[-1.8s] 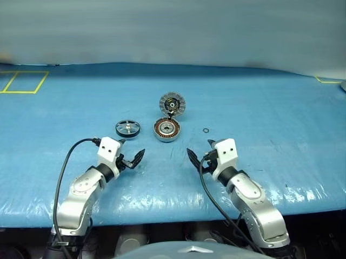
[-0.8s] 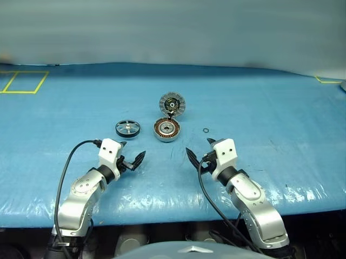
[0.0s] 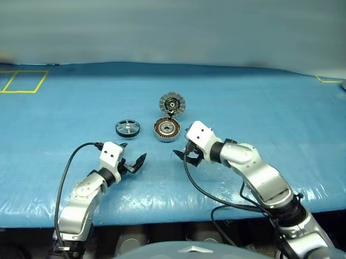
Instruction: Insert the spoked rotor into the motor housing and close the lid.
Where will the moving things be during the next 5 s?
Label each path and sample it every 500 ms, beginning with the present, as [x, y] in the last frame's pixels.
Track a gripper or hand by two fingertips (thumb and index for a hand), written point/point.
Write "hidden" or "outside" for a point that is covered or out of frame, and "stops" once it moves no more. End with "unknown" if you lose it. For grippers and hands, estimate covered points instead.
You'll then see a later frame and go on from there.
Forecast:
motor housing with copper coils: [167, 129] [167, 129] [167, 129] [165, 132] [165, 138] [165, 145] stops
round metal motor lid: [172, 104] [172, 104] [172, 104] [170, 106] [171, 112] [171, 118] stops
left gripper: [128, 144]/[146, 153] [129, 145]/[148, 156] [129, 147]/[148, 159] [130, 152]/[148, 166] [130, 152]/[148, 166] [129, 152]/[148, 166] [130, 151]/[148, 166] [132, 149]/[150, 164] [134, 148]/[151, 162] [134, 150]/[151, 165] [136, 150]/[154, 165]
right gripper: [172, 150]/[185, 130] [164, 144]/[174, 124] [159, 149]/[167, 124] [161, 143]/[166, 126] [156, 151]/[163, 131] [151, 159]/[161, 137] [156, 156]/[167, 135] [177, 149]/[190, 135] [198, 142]/[213, 135] [202, 141]/[211, 138] [189, 145]/[195, 141]

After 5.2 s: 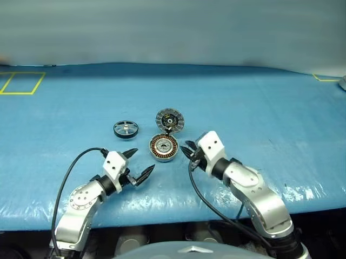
left gripper: [138, 149]/[155, 165] [138, 151]/[155, 166] [136, 151]/[154, 167] [136, 150]/[154, 166] [136, 150]/[153, 165] [136, 150]/[153, 165] [136, 150]/[153, 165] [136, 149]/[153, 165] [127, 138]/[146, 150] [108, 109]/[130, 115] [119, 115]/[134, 126]
right gripper: [180, 146]/[185, 141] [163, 146]/[165, 143] [163, 146]/[165, 144] [164, 148]/[166, 146] [163, 147]/[164, 146] [161, 148]/[163, 146] [162, 147]/[163, 146] [161, 147]/[163, 146] [162, 148]/[164, 146] [175, 149]/[176, 147] [177, 152]/[178, 149]

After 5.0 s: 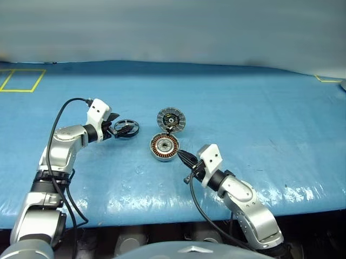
spoked rotor: [126, 128] [126, 128] [124, 130] [121, 131] [143, 135] [167, 139] [164, 141] [163, 143] stops
left gripper: [119, 115]/[134, 126] [124, 120]/[133, 131] [122, 124]/[128, 132] [121, 128]/[123, 133] [142, 130]/[144, 138] [166, 134]/[168, 143] [163, 135]/[164, 144] [163, 131]/[165, 146] [162, 127]/[164, 144] [149, 144]/[149, 146] [148, 147]/[149, 149]
right gripper: [177, 152]/[178, 149] [177, 151]/[178, 148] [178, 151]/[179, 149] [178, 152]/[179, 150] [179, 155]/[181, 153] [182, 159]/[184, 157] stops
hand on the left: outside outside outside outside outside outside outside outside [242, 154]/[226, 149] [164, 150]/[161, 138] [166, 150]/[163, 138]

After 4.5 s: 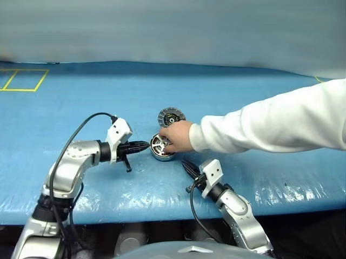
motor housing with copper coils: [164, 147] [166, 147] [167, 148] [168, 148] [170, 148] [173, 147] [173, 146] stops
spoked rotor: [164, 145] [165, 145] [167, 145] [168, 145] [169, 146] [173, 144] [165, 136] [150, 125] [142, 122] [137, 138] [135, 142]
left gripper: [149, 144]/[149, 146] [148, 147]/[149, 149] [147, 151]/[148, 153] [146, 153]/[147, 155] stops
hand on the left: [164, 150]/[161, 138] [166, 150]/[163, 138] [168, 150]/[165, 139] [170, 149]/[166, 139] [173, 149]/[166, 140] [178, 145]/[169, 138] [169, 138]/[161, 130] [152, 127]/[147, 118] [144, 124]/[141, 115] [139, 133]/[133, 127] [153, 109]/[145, 105]
hand on the right: outside outside outside outside [208, 138]/[184, 137] [187, 143]/[163, 143] [181, 144]/[160, 144] [180, 141]/[162, 143] [178, 137]/[161, 140] [176, 134]/[159, 139] [176, 138]/[157, 142]

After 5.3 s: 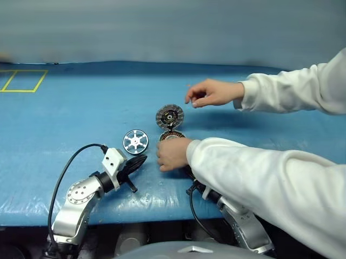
spoked rotor: [135, 142] [135, 142] [135, 142] [135, 142] [134, 141] [132, 139] [130, 137] [139, 131] [163, 129] [175, 133] [173, 137]
left gripper: [146, 155]/[147, 156] [141, 141]/[143, 142] [135, 129]/[137, 132] [129, 130]/[136, 141] [127, 132]/[136, 147] [129, 135]/[136, 146] [128, 133]/[133, 141] [136, 126]/[140, 134] [159, 124]/[163, 132] [172, 129]/[175, 137] [172, 133]/[175, 141]
right gripper: [181, 164]/[183, 162] [181, 164]/[183, 162] [182, 163]/[183, 161] [180, 161]/[182, 159] [179, 160]/[181, 158] [180, 159]/[181, 157] [180, 158]/[181, 156] [180, 158]/[181, 156] [181, 157]/[183, 155] [184, 157]/[186, 156] [186, 158]/[187, 156]

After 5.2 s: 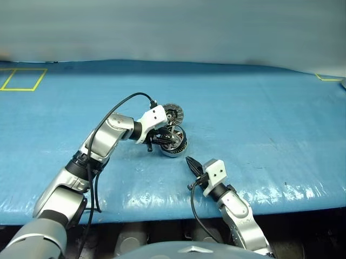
round metal motor lid: [170, 117] [170, 117] [168, 116] [174, 117] [174, 117] [173, 117] [172, 117] [170, 117] [171, 127] [170, 142] [170, 141]
left gripper: [172, 134]/[175, 142] [171, 133]/[174, 142] [166, 134]/[169, 143] [165, 132]/[170, 148] [160, 138]/[164, 147] [153, 152]/[155, 153] [163, 168]/[164, 169] [161, 164]/[162, 166] [159, 165]/[162, 166] [161, 164]/[162, 165] [155, 158]/[157, 159]
right gripper: [185, 158]/[187, 156] [185, 158]/[187, 156] [184, 159]/[185, 157] [186, 159]/[187, 157] [185, 153]/[187, 152] [183, 132]/[185, 130] [188, 100]/[190, 99] [176, 107]/[177, 105] [157, 121]/[157, 119] [148, 139]/[148, 137] [156, 140]/[157, 137]

